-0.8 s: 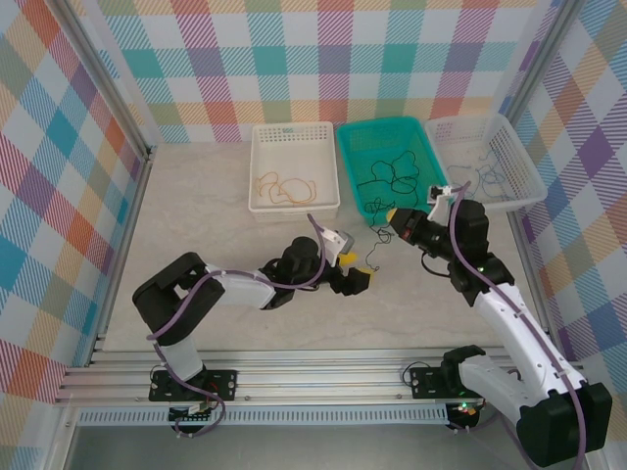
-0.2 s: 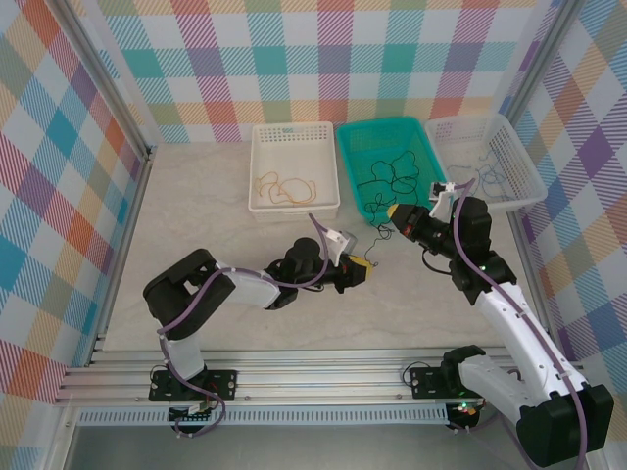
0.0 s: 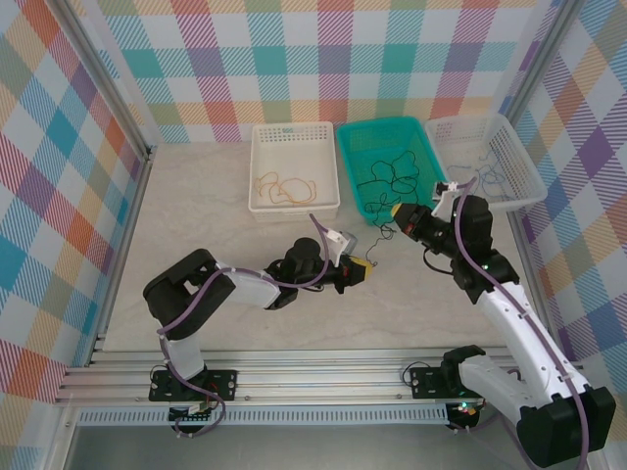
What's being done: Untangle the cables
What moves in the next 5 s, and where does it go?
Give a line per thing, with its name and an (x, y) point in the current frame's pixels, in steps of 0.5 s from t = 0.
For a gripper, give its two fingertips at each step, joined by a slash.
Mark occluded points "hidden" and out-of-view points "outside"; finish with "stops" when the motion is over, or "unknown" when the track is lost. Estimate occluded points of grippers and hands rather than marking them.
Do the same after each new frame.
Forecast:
thin black cable: (381, 230) (409, 231) (416, 232) (463, 249) (440, 248) (399, 243) (375, 226) (378, 191) (380, 157) (382, 172) (384, 187)
robot's left gripper: (371, 268)/(371, 269) (352, 268)/(352, 269) (317, 257)/(318, 257) (270, 241)/(271, 241) (317, 225)/(341, 242) (383, 217)/(395, 238) (383, 217)/(384, 217) (377, 162)/(377, 162) (394, 123)/(395, 123) (389, 118)/(398, 120) (347, 158)/(379, 165)
robot's right gripper: (393, 209)/(393, 209) (440, 204)/(440, 204) (471, 212)/(471, 213) (488, 223)/(488, 224) (418, 206)/(418, 206) (390, 207)/(390, 207) (393, 200)/(407, 203) (407, 208)/(436, 219) (414, 214)/(444, 229) (414, 215)/(443, 230) (419, 218)/(450, 235)

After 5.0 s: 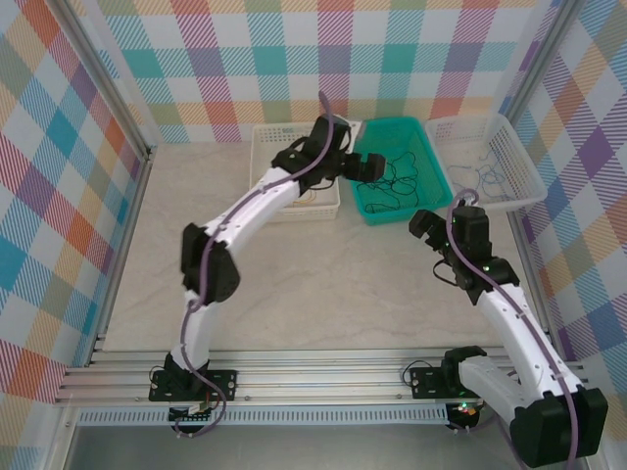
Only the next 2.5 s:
robot's left gripper: (348, 158)/(380, 165) (270, 186)/(307, 194) (174, 216)/(214, 209) (173, 251)/(206, 241) (192, 239)/(224, 233) (190, 239)/(223, 232)
robot's right gripper: (419, 218)/(450, 235) (427, 214)/(460, 228) (433, 219)/(467, 231) (429, 224)/(463, 232) (423, 223)/(456, 228) (415, 238)/(447, 240)

